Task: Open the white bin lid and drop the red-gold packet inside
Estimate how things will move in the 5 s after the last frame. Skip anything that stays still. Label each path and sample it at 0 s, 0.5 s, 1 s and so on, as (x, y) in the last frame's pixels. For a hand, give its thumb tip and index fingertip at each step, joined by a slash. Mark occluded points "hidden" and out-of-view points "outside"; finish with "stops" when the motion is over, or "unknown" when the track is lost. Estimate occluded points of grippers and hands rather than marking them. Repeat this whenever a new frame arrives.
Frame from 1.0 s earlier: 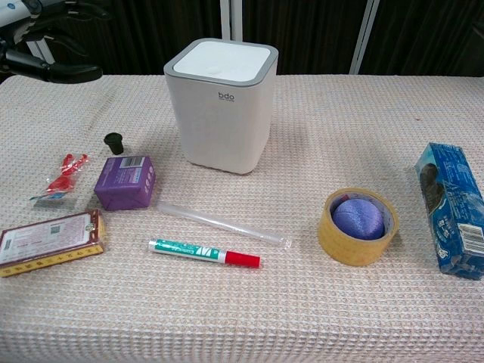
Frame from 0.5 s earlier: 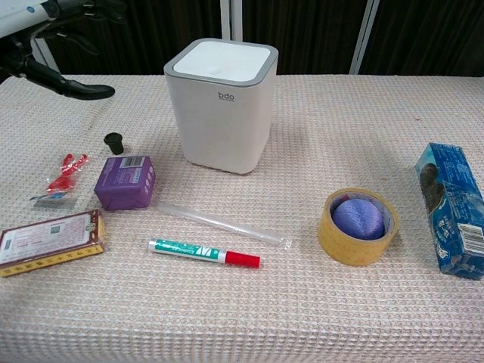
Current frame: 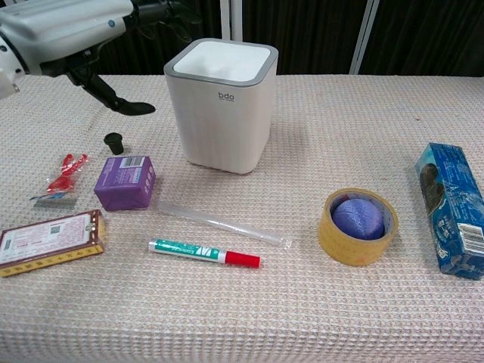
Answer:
white bin lid: (222, 61) (222, 61) (222, 62) (222, 36) (237, 29) stops
red-gold packet: (50, 243) (50, 243) (50, 243) (50, 243) (50, 243) (50, 243) (50, 243) (47, 234) (50, 141) (82, 3) (164, 11)
five-fingered robot hand: (154, 109)/(200, 20) (180, 128)/(227, 43) (186, 132)/(232, 54) (167, 95)/(195, 13) (48, 171)/(78, 74) (66, 262)/(95, 163) (58, 281)/(87, 188) (49, 262)/(83, 200) (51, 168)/(82, 122) (83, 29)/(115, 0) (156, 35)/(199, 0)

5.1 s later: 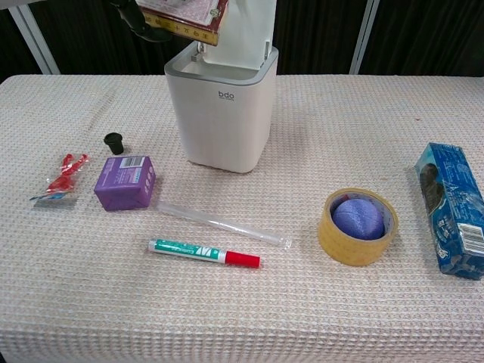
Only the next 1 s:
red-gold packet: (180, 13) (194, 38) hidden
five-fingered robot hand: (170, 36)/(216, 0) (180, 57)/(231, 11) (177, 49)/(214, 0)

